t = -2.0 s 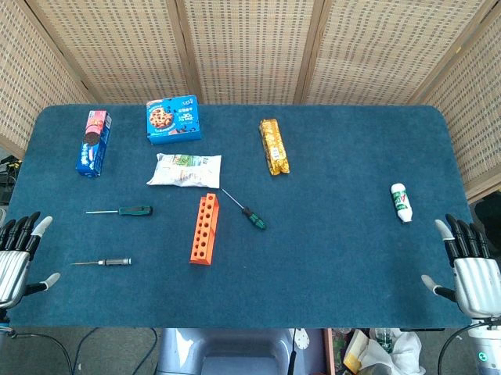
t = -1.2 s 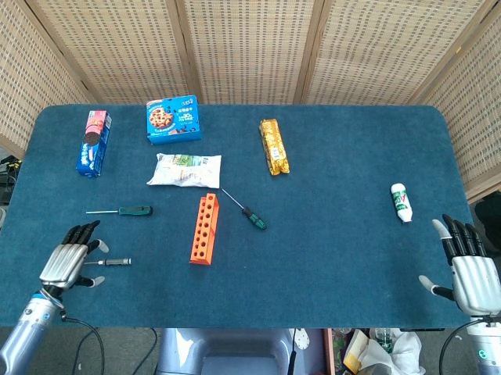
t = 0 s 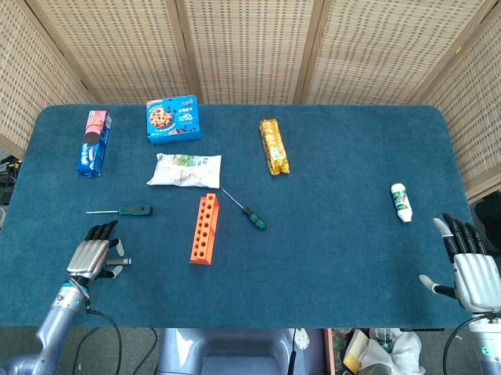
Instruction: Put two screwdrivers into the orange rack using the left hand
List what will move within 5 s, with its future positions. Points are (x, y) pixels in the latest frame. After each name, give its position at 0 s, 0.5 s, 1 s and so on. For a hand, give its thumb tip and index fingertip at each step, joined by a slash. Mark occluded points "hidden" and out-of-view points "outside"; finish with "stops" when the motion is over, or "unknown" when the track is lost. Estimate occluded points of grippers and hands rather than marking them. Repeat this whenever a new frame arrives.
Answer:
silver-handled screwdriver: (106, 262) (110, 261) (132, 236) (163, 232) (196, 238) (200, 238) (204, 238) (205, 236) (206, 240) (204, 243) (205, 245)
left robot hand: (121, 267)/(122, 255) (122, 265)/(122, 256) (134, 241)/(133, 231) (165, 238)/(164, 227) (196, 246)/(196, 233) (201, 245)/(200, 233) (204, 246)/(204, 233) (206, 244)/(204, 230) (205, 248)/(204, 235) (204, 251)/(202, 238) (204, 251)/(203, 240)
right robot hand: (421, 277)/(434, 220) (421, 276)/(436, 220) (423, 275)/(438, 219) (424, 274)/(440, 217) (428, 273)/(445, 215) stops

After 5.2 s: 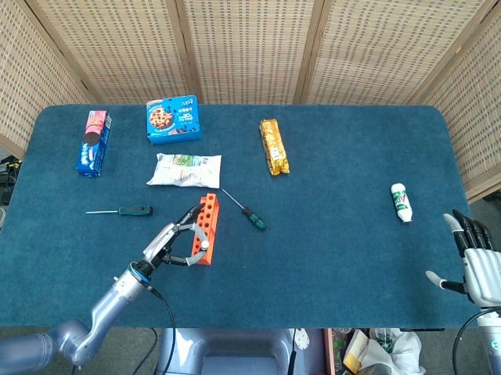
left robot hand: (204, 252)/(204, 240) (191, 255)/(196, 212) (176, 245)/(190, 213) (182, 246)/(208, 245) (193, 251)/(213, 255) (195, 251)/(212, 255) (192, 246)/(207, 249) (182, 238)/(195, 222) (159, 226)/(167, 179) (138, 216)/(140, 192) (139, 219)/(140, 198)

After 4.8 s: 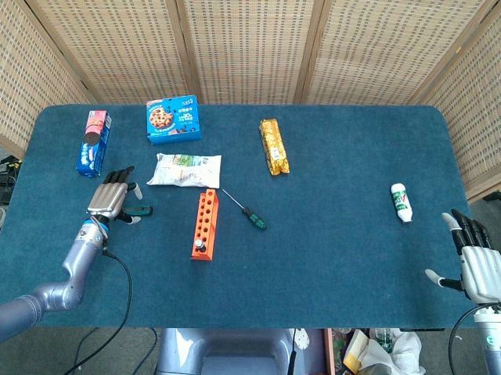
dark green screwdriver: (125, 211) (125, 211) (126, 211) (126, 209) (131, 190) (155, 186) (186, 189) (192, 184) (197, 187) stops
left robot hand: (139, 219)/(141, 198) (139, 219)/(139, 199) (140, 217)/(140, 202) (140, 216)/(139, 202) (137, 197)/(135, 183) (156, 194)/(153, 176) (186, 196)/(184, 177) (192, 190)/(188, 170) (196, 194)/(193, 174) stops

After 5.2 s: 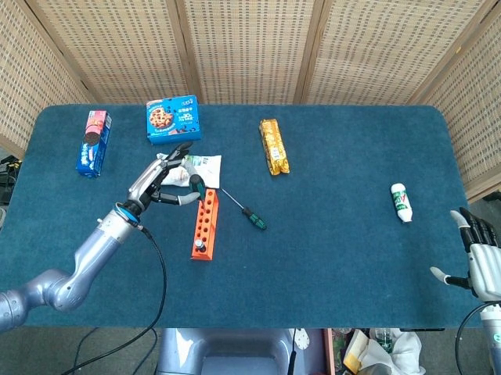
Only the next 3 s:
dark green screwdriver: (199, 188) (201, 193) (203, 200) (205, 205) stops
left robot hand: (198, 194)/(195, 174) (201, 198)/(197, 178) (203, 206)/(199, 188) (204, 211)/(202, 194) (202, 212)/(202, 183) (176, 213)/(171, 161) (139, 212)/(130, 152)

